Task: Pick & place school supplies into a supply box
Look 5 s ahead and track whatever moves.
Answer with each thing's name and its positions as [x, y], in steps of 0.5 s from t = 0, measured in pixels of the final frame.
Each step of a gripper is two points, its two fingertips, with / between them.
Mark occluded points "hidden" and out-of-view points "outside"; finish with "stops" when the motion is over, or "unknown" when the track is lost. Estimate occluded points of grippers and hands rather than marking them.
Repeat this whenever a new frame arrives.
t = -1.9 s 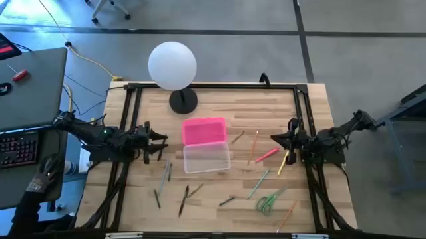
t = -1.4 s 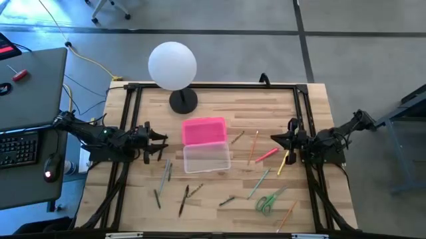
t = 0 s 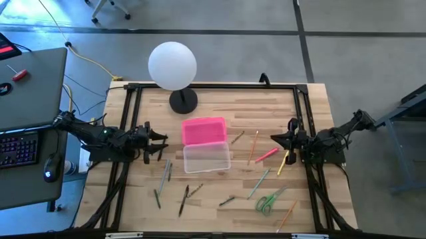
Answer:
robot's left gripper: [168, 138]/[168, 146] [168, 138]/[168, 146] [168, 138]/[168, 146] [168, 138]/[168, 146] [168, 138]/[168, 146] [168, 138]/[168, 146] [168, 137]/[168, 145] [168, 134]/[168, 141] [164, 122]/[166, 129] [163, 122]/[166, 128] [161, 116]/[165, 122]
robot's right gripper: [270, 138]/[270, 138] [270, 138]/[270, 138] [270, 138]/[270, 138] [270, 138]/[270, 138] [270, 138]/[270, 138] [272, 129]/[272, 129] [273, 140]/[273, 140] [273, 140]/[273, 140] [278, 132]/[278, 132] [281, 125]/[281, 125] [276, 130]/[276, 129]

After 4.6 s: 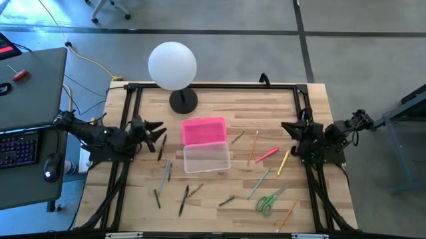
robot's left gripper: [164, 123]/[167, 129] [161, 115]/[165, 121] [160, 114]/[164, 119] [162, 116]/[165, 122] [163, 118]/[166, 124] stops
robot's right gripper: [281, 124]/[281, 124] [272, 136]/[272, 134] [256, 155]/[254, 148] [248, 155]/[245, 151] [247, 156]/[244, 152] [248, 156]/[246, 154] [239, 151]/[238, 149] [246, 159]/[245, 157] [249, 161]/[248, 160] stops

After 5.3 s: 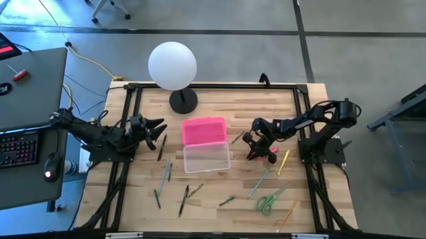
orange pencil: [253, 148] hidden hidden hidden [246, 145] [230, 146] [211, 152] [206, 156] stops
robot's left gripper: [164, 120]/[167, 126] [165, 121]/[168, 127] [165, 121]/[168, 127] [165, 121]/[168, 127] [165, 121]/[168, 127] [165, 121]/[168, 127] [165, 121]/[168, 127] [165, 121]/[168, 127] [165, 122]/[168, 128] [166, 129]/[169, 133] [169, 126]/[171, 129]
robot's right gripper: [249, 160]/[248, 160] [249, 160]/[248, 159] [251, 161]/[250, 160] [249, 161]/[249, 160] [241, 153]/[241, 153] [218, 147]/[218, 147] [195, 158]/[195, 157] [193, 156]/[193, 155] stops

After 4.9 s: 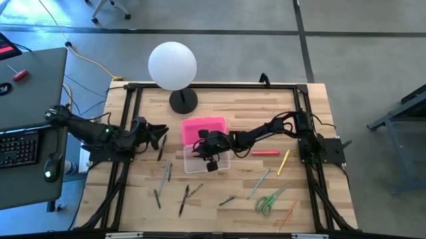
robot's left gripper: [167, 126]/[169, 129] [178, 133]/[179, 135] [177, 126]/[179, 128] [173, 125]/[174, 126] [170, 121]/[175, 125] [163, 127]/[168, 130] [164, 136]/[169, 138] [166, 138]/[171, 140] [164, 138]/[169, 140] [161, 136]/[166, 139] [161, 136]/[165, 140]

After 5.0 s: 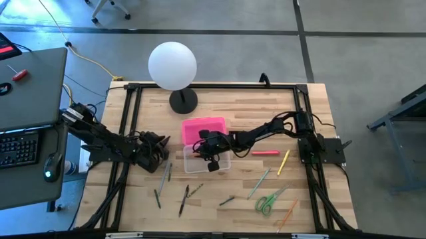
robot's left gripper: [161, 136]/[165, 140] [163, 136]/[164, 137] [176, 140]/[177, 141] [199, 144]/[199, 145] [220, 156]/[221, 158] [221, 157]/[222, 161] [219, 148]/[219, 152] [206, 127]/[207, 131] [206, 132]/[206, 136] stops
robot's right gripper: [195, 157]/[194, 154] [194, 157]/[194, 154] [205, 150]/[204, 147] [225, 126]/[225, 123] [239, 124]/[240, 120] [242, 129]/[241, 126] [236, 138]/[235, 135] [231, 141]/[230, 138] [232, 139]/[231, 137] [232, 142]/[231, 140] [233, 147]/[232, 146]

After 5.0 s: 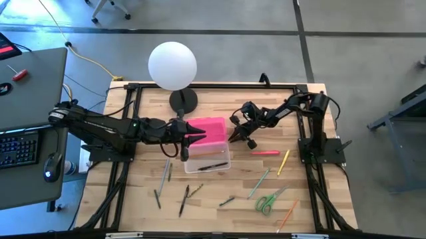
short patterned pencil: [236, 137] [237, 132] hidden hidden hidden hidden hidden [204, 157] stops
dark green crayon: [157, 199] [157, 199] [157, 199] [157, 199] [157, 199] [157, 199] [157, 199] [157, 199] [156, 199] [151, 200] [148, 200]
robot's left gripper: [206, 132]/[206, 136] [206, 131]/[206, 136] [205, 127]/[206, 132] [205, 126]/[206, 130] [204, 125]/[206, 130] [197, 125]/[199, 129] [174, 150]/[177, 152] [163, 167]/[166, 169] [164, 169]/[168, 170] [164, 161]/[165, 161] [165, 144]/[166, 144]
robot's right gripper: [233, 147]/[232, 146] [231, 142]/[231, 141] [221, 139]/[221, 139] [199, 162]/[199, 162] [194, 163]/[194, 162] [195, 158]/[195, 155] [195, 153]/[195, 149] stops

